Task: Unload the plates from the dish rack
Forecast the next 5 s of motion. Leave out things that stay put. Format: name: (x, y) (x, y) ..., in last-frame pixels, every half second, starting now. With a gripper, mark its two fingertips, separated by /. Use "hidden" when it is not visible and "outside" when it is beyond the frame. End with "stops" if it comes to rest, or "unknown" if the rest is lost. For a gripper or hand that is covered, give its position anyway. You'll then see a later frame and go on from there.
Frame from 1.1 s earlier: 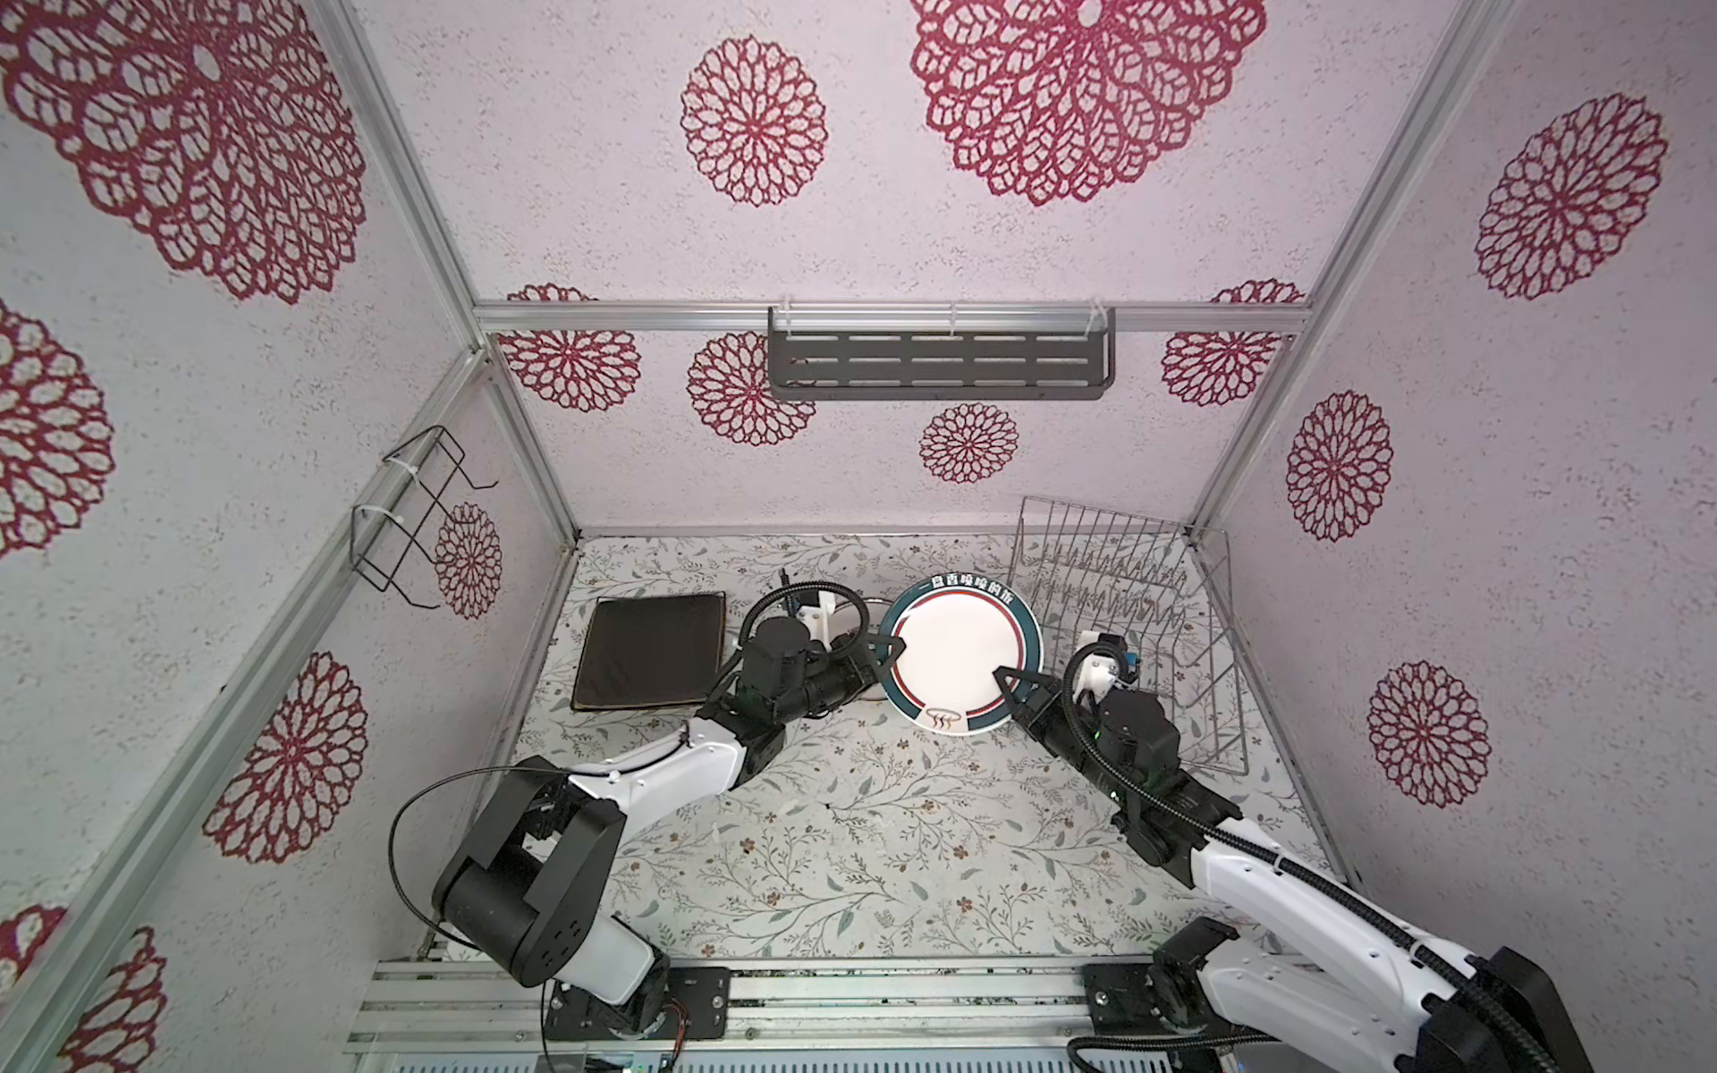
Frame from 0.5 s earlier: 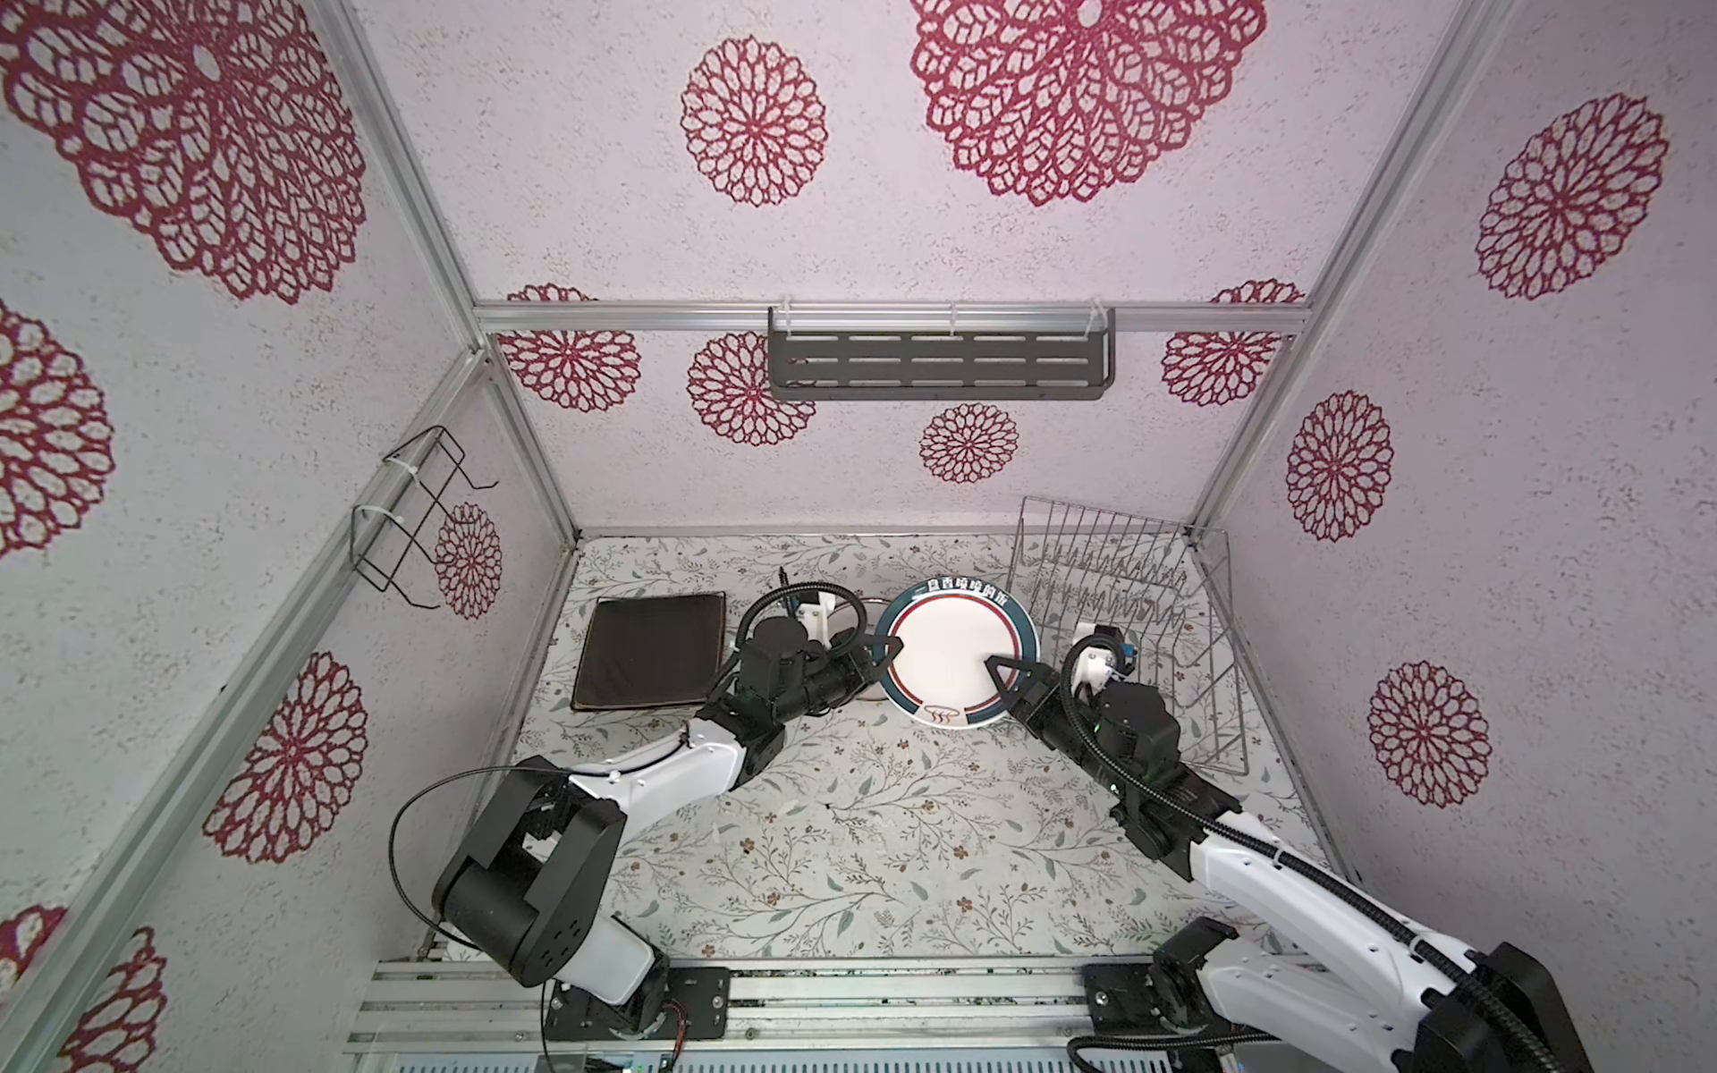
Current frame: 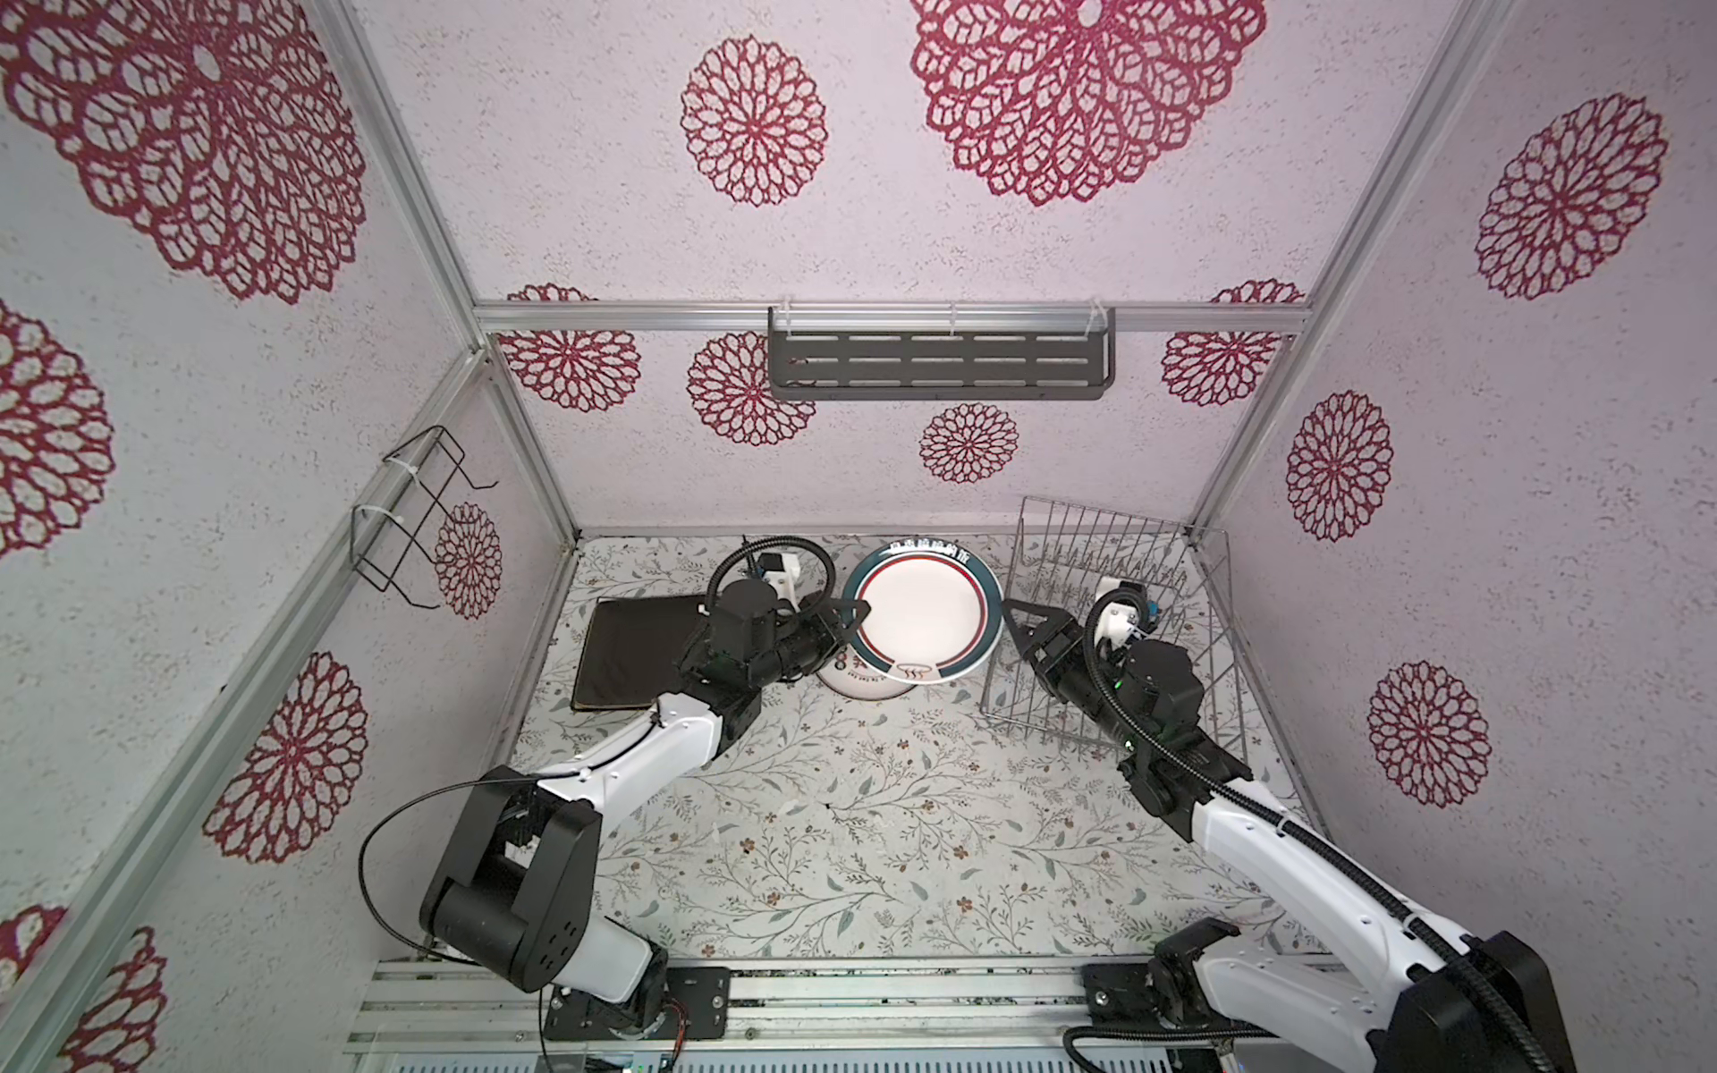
white plate with teal rim: (923, 609) (850, 585) (850, 625) (860, 633) (866, 637) stops
robot's left gripper: (864, 609)/(867, 606) (800, 592)/(803, 588) (802, 628)/(804, 625) (815, 636)/(818, 633) (821, 639)/(824, 636) (822, 645)/(824, 641) (823, 646)/(825, 642) (821, 646)/(829, 636) (816, 651)/(833, 633) stops
robot's right gripper: (1002, 604)/(1018, 630) (1015, 595)/(1042, 621) (1030, 647)/(1069, 672) (1035, 669)/(1080, 696) stops

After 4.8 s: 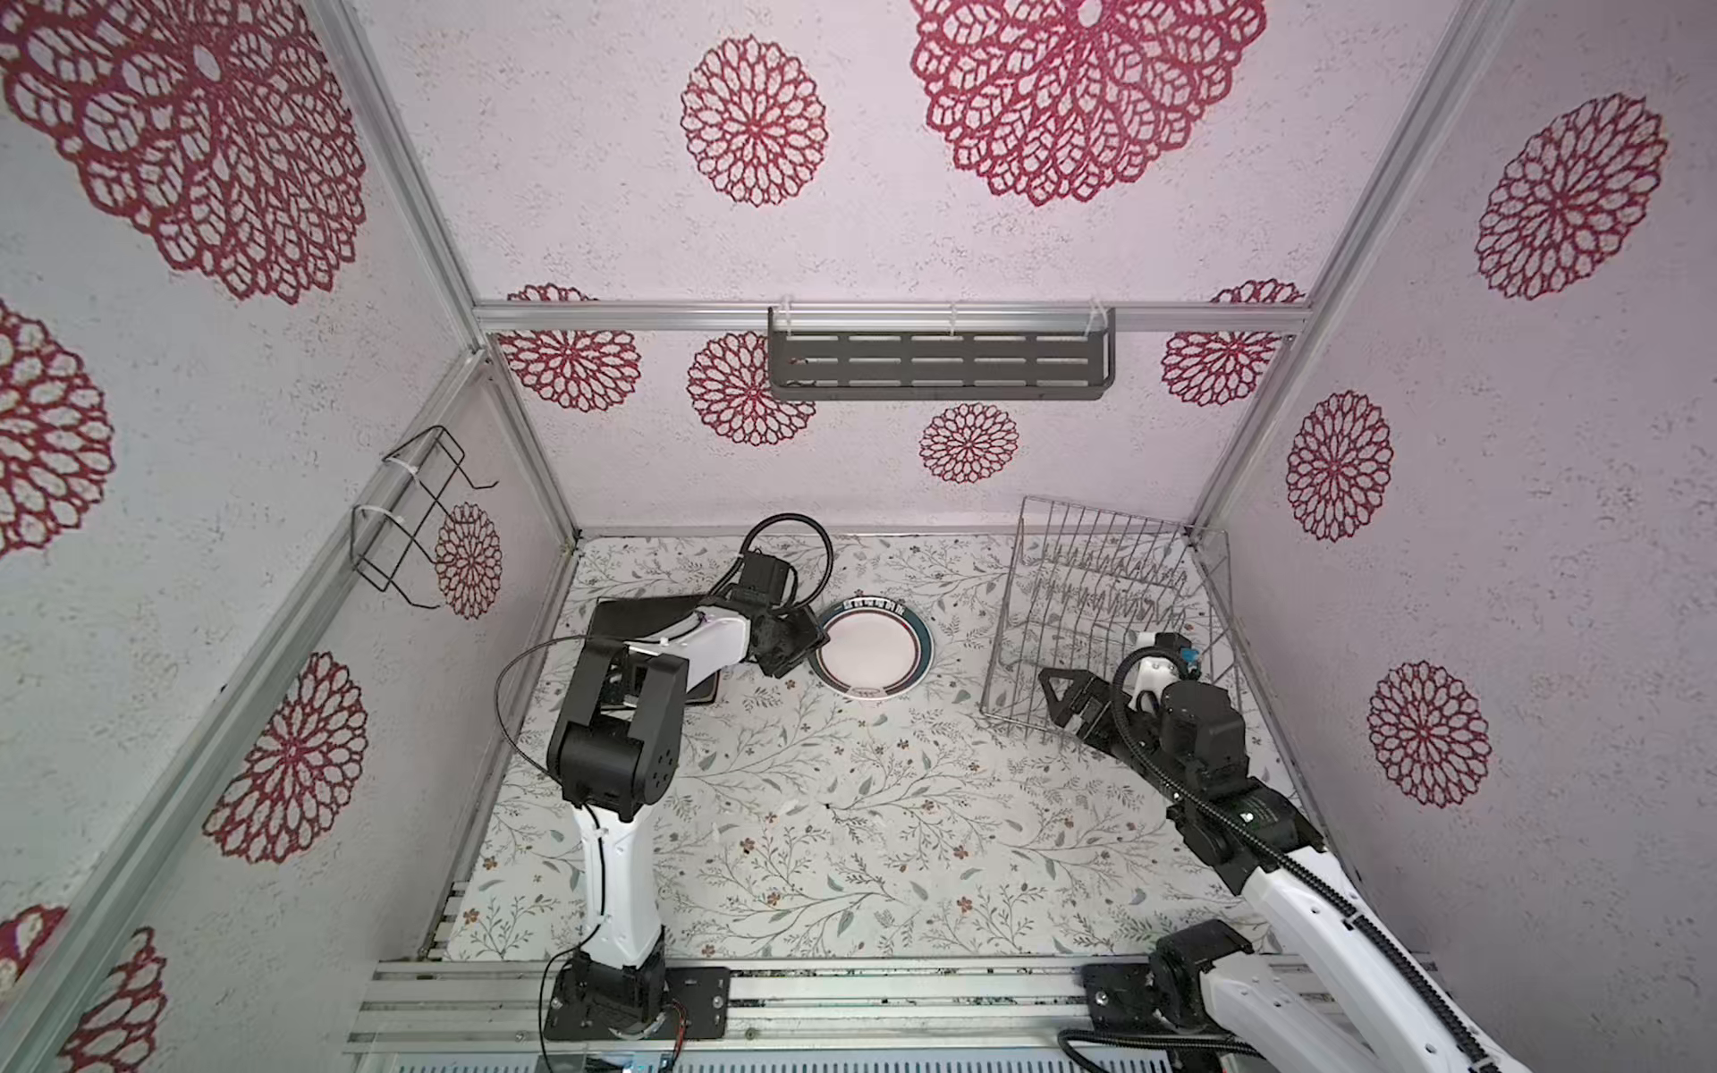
robot's left gripper: (803, 658)/(830, 638) (801, 657)/(832, 633) (783, 620)/(832, 588) (739, 609)/(798, 585) (724, 581)/(787, 563) (708, 596)/(773, 589) (672, 624)/(744, 621) (593, 640)/(668, 617) (564, 670)/(638, 643) (589, 689)/(658, 669) (575, 661)/(643, 641)
robot's right gripper: (1042, 675)/(1091, 701) (1041, 680)/(1089, 706) (1038, 690)/(1091, 712) (1033, 676)/(1092, 698) (1039, 684)/(1098, 701) (1054, 690)/(1113, 706) (1061, 688)/(1121, 707) (1063, 693)/(1124, 711) (1061, 697)/(1124, 712) (1073, 698)/(1141, 711) (1122, 688)/(1200, 706)

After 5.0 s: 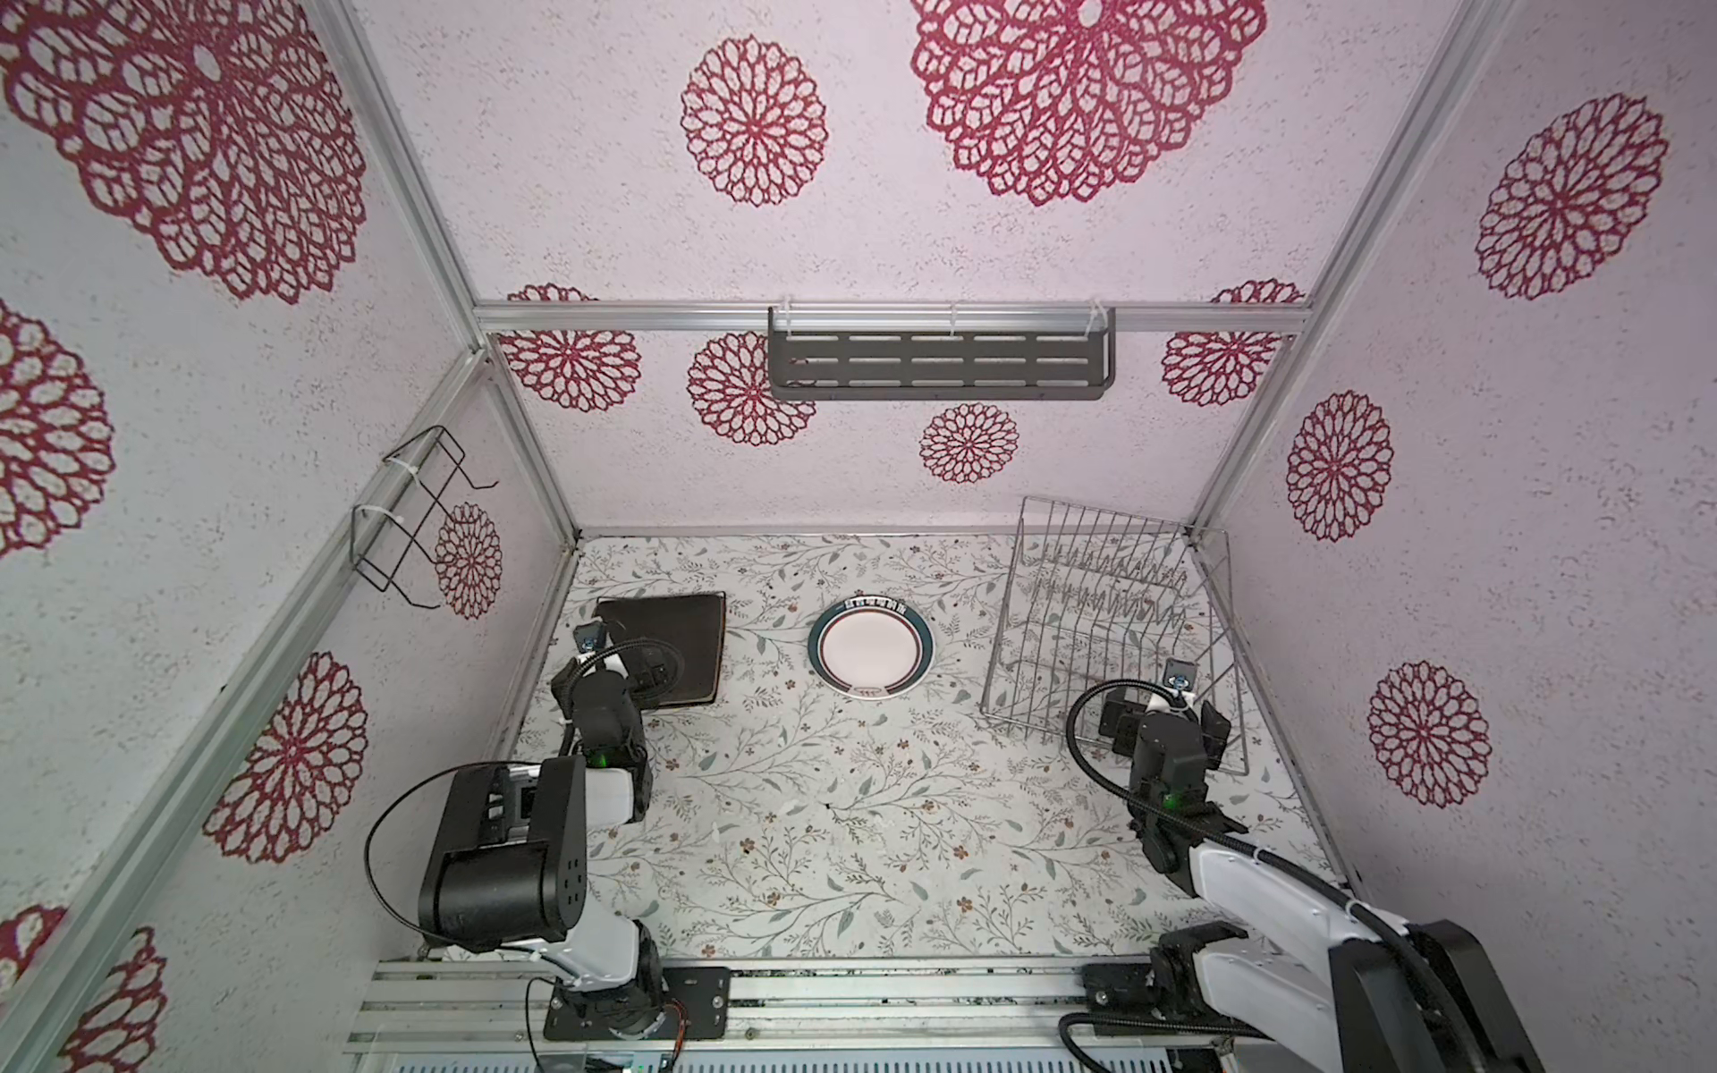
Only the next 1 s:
robot's right gripper: (1124, 687)/(1201, 705) (1126, 659)/(1199, 678) (1123, 655)/(1196, 670)

